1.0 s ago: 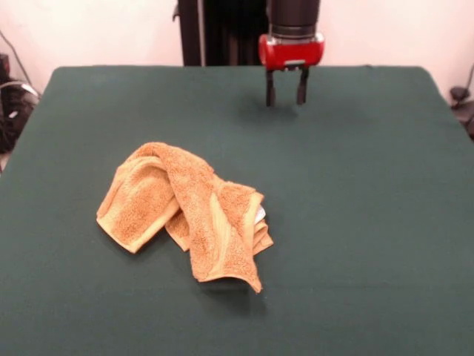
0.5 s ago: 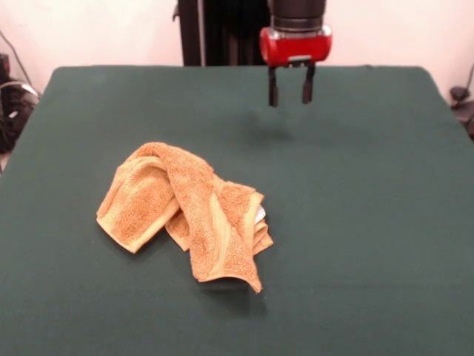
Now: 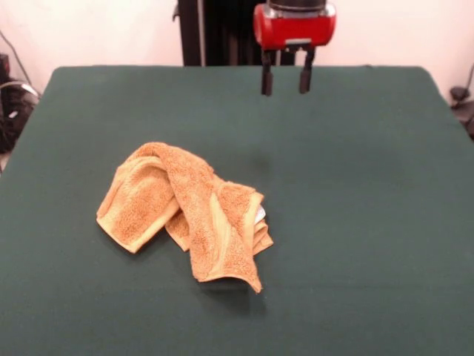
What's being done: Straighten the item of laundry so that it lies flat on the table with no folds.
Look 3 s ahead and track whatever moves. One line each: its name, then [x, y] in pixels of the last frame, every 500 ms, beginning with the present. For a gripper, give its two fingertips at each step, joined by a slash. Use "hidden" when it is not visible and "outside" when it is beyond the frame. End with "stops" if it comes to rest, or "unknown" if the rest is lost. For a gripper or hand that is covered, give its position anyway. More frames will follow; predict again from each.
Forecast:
gripper: [304, 93]/[277, 95] [281, 124]/[254, 125] [267, 138]/[241, 139] [253, 90]/[224, 90] [232, 78]/[198, 75] [243, 121]/[210, 119] [271, 143]/[240, 144]

